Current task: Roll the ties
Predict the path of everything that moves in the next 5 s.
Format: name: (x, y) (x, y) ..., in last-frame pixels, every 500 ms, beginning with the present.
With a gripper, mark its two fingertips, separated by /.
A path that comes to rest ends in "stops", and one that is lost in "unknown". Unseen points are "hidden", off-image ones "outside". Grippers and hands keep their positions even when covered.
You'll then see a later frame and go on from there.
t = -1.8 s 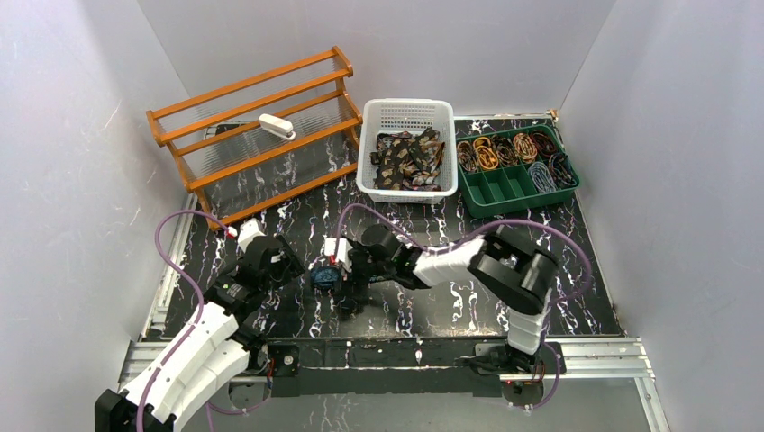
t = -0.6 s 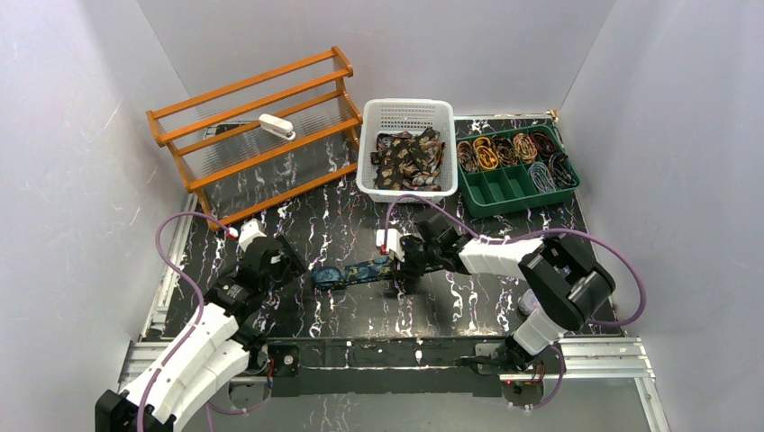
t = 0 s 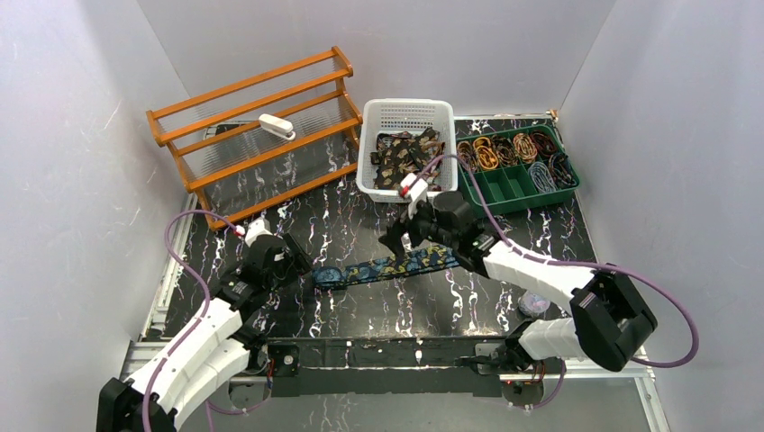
left gripper: (312, 267)/(297, 280) (317, 268)/(302, 282) (314, 274)/(300, 286) (316, 275)/(302, 287) (318, 276)/(305, 288) (320, 277)/(307, 289) (323, 278)/(309, 291) stops
right gripper: (381, 240)/(400, 259) (367, 256)/(388, 262) (343, 267)/(360, 273) stops

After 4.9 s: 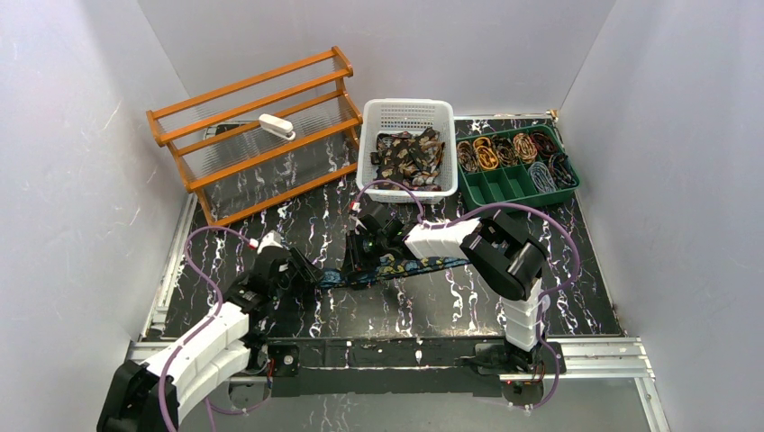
blue floral tie: (395, 270) (395, 270) (395, 270) (395, 268) (392, 265) (392, 266) (392, 268) (400, 268) (412, 267) (421, 266) (422, 266)
left gripper: (321, 276)/(313, 286) (321, 277)/(314, 288) (319, 277)/(313, 287) (317, 269)/(312, 280) (311, 269)/(306, 279) (306, 265)/(302, 275) (308, 260)/(304, 272) (331, 261)/(326, 274) (363, 264)/(359, 277) (392, 268)/(387, 280) (392, 264)/(387, 277)
right gripper: (344, 272)/(355, 276) (344, 272)/(355, 276) (341, 271)/(353, 275) (343, 270)/(355, 273) (353, 265)/(364, 270) (354, 264)/(365, 269) (351, 265)/(362, 270) (359, 260)/(371, 265) (379, 249)/(392, 255) (389, 243)/(403, 251) (390, 242)/(405, 249)

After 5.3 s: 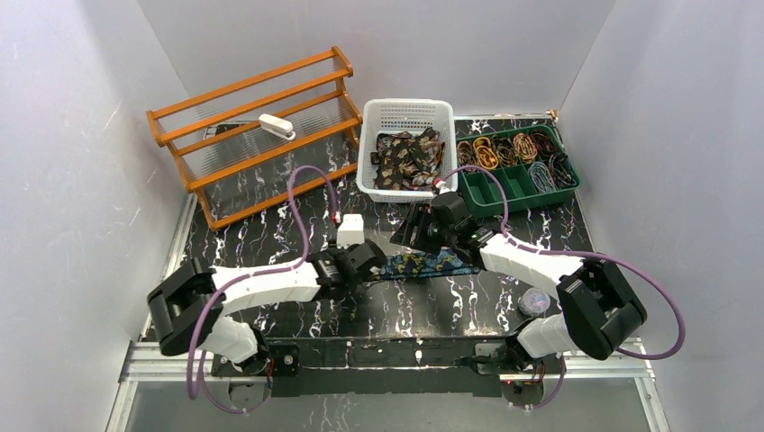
blue floral tie: (420, 266) (404, 267) (393, 270) (391, 274) (389, 279) stops
left gripper: (386, 260)/(380, 274) (340, 254)/(329, 269) (308, 253)/(292, 268) (308, 260)/(292, 273) (308, 266)/(292, 279) (309, 270)/(293, 283) (312, 273)/(297, 287) (318, 281)/(303, 296) (322, 283)/(307, 298) (326, 284)/(310, 299) (334, 285)/(316, 300)
right gripper: (390, 241)/(406, 247) (369, 255)/(379, 266) (349, 269)/(354, 285) (345, 277)/(351, 292) (340, 285)/(348, 300) (339, 285)/(351, 298) (345, 279)/(363, 290) (353, 287)/(367, 296) (350, 286)/(364, 295) (351, 284)/(365, 292) (356, 281)/(369, 288)

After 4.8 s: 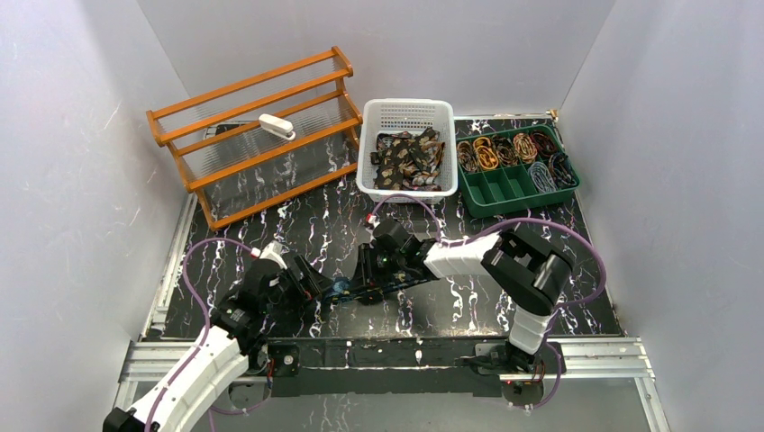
left gripper: (331, 285)/(314, 301) (338, 284)/(320, 298) (337, 285)/(322, 298) (336, 285)/(323, 298) (335, 285)/(323, 298) (334, 284)/(323, 297) (335, 288)/(321, 300) (333, 290)/(321, 300) (333, 287)/(322, 298) (328, 283)/(320, 293) (318, 272)/(313, 284)
right gripper: (356, 282)/(369, 289) (357, 280)/(370, 288) (357, 280)/(370, 288) (357, 280)/(370, 287) (356, 280)/(369, 286) (356, 279)/(369, 285) (357, 279)/(370, 285) (357, 279)/(370, 284) (355, 279)/(368, 284) (352, 278)/(365, 283) (358, 268)/(370, 274)

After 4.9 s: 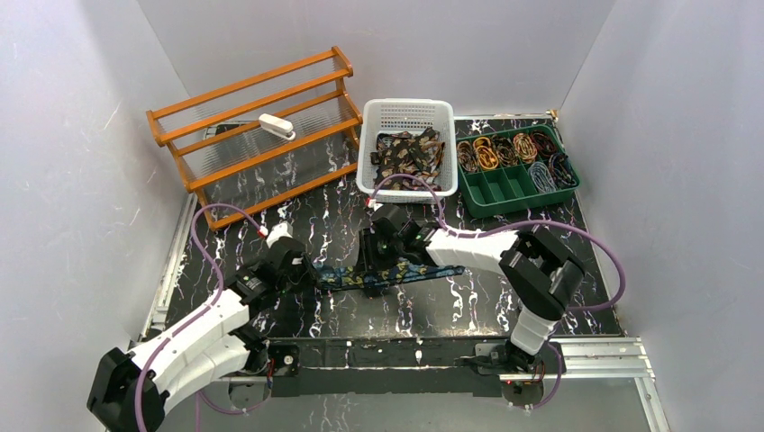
blue floral tie: (387, 274) (384, 275) (382, 276) (387, 276) (396, 276) (405, 276) (402, 276) (391, 275) stops
left gripper: (318, 273)/(313, 284) (318, 269)/(312, 281) (321, 265)/(314, 279) (351, 262)/(336, 277) (369, 263)/(356, 278) (387, 264)/(375, 279) (382, 261)/(375, 276) (339, 267)/(330, 281) (323, 264)/(310, 277) (324, 267)/(310, 280) (332, 269)/(318, 283)
right gripper: (358, 268)/(370, 274) (358, 265)/(371, 269) (360, 261)/(374, 264) (381, 248)/(395, 254) (390, 245)/(404, 253) (399, 242)/(413, 251) (394, 246)/(410, 254) (366, 259)/(383, 265) (357, 264)/(371, 270) stops

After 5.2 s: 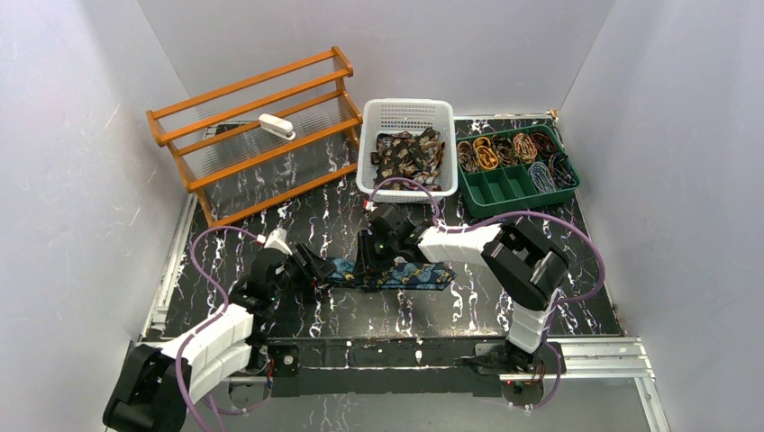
blue floral tie: (388, 274) (389, 274) (389, 274) (387, 274) (378, 270) (376, 270) (372, 273) (367, 275) (366, 274) (377, 274) (387, 277)
left gripper: (334, 270)/(321, 284) (338, 271)/(323, 285) (340, 273)/(325, 286) (337, 277)/(324, 286) (327, 269)/(317, 280) (324, 267)/(317, 279) (320, 266)/(315, 279) (316, 264)/(312, 278) (331, 261)/(324, 275) (373, 260)/(362, 275) (399, 265)/(388, 279)
right gripper: (357, 268)/(369, 273) (358, 269)/(369, 274) (357, 271)/(369, 275) (355, 273)/(368, 277) (360, 256)/(374, 256) (373, 265)/(387, 270) (371, 269)/(385, 275) (368, 271)/(381, 276) (371, 259)/(384, 264) (387, 248)/(400, 254) (406, 241)/(418, 251)

